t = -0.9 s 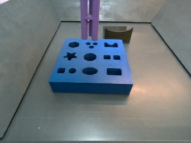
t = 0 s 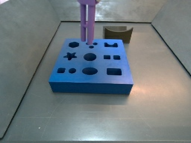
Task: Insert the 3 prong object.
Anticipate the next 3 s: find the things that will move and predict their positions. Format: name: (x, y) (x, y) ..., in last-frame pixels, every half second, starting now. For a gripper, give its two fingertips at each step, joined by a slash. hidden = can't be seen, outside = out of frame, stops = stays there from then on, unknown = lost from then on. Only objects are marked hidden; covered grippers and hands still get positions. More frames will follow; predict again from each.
purple three-prong peg: (88, 14) (89, 18) (90, 20) (91, 22) (92, 27) (93, 34) (93, 38)
robot gripper: (78, 0)/(97, 2) (79, 3)/(96, 9) (81, 5)/(95, 12) (82, 8)/(96, 14) (84, 14)/(97, 20) (84, 22)/(98, 28) (84, 26)/(98, 33)

